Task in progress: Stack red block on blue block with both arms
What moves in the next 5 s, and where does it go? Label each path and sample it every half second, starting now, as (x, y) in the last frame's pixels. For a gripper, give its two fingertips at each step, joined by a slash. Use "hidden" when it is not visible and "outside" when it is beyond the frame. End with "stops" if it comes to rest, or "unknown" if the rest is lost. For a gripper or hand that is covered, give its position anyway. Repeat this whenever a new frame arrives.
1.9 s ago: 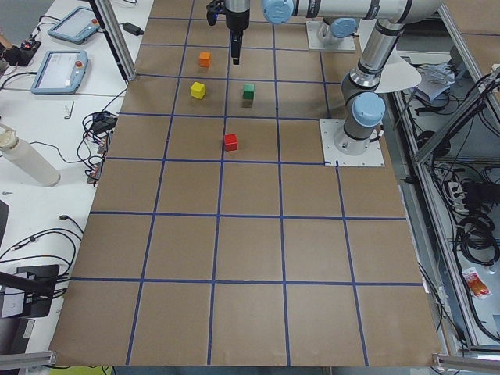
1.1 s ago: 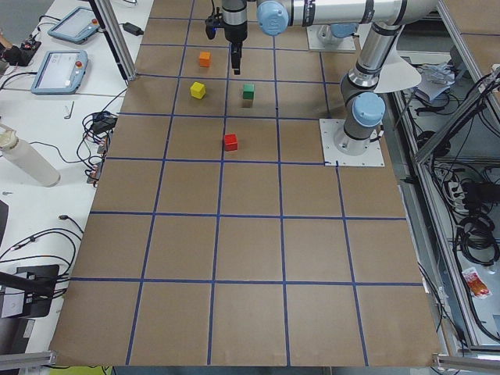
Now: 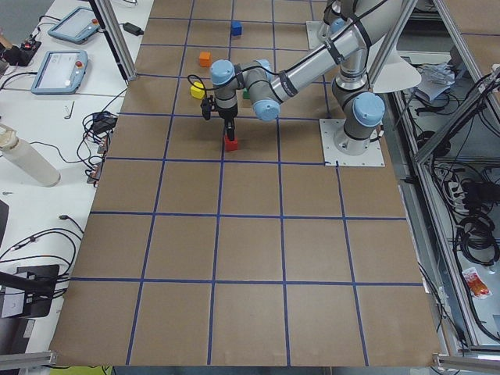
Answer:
red block: (230, 142) (228, 132) (226, 123) (224, 106) (221, 72) stops
right gripper: (231, 141)/(231, 131) (228, 133)/(228, 125) (225, 125)/(225, 118) (221, 110)/(222, 104) (217, 75)/(218, 70) (218, 75)/(219, 69) (219, 77)/(219, 71) (222, 73)/(222, 67) (225, 68)/(226, 61) (229, 63)/(230, 55) (231, 63)/(231, 56)

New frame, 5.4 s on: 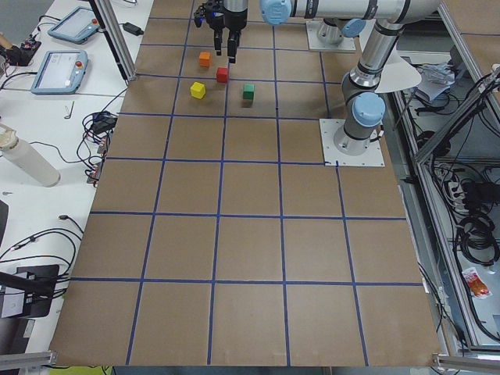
red block: (223, 75) (223, 75) (223, 75) (223, 75) (222, 68) (222, 63) hidden hidden hidden hidden hidden
left gripper: (219, 55)/(219, 49) (219, 70)/(219, 63) (220, 74)/(220, 68) (220, 78)/(220, 73) (220, 71)/(220, 65) (221, 60)/(221, 55) (226, 44)/(226, 39) (231, 28)/(231, 23) (234, 18)/(234, 13) stops

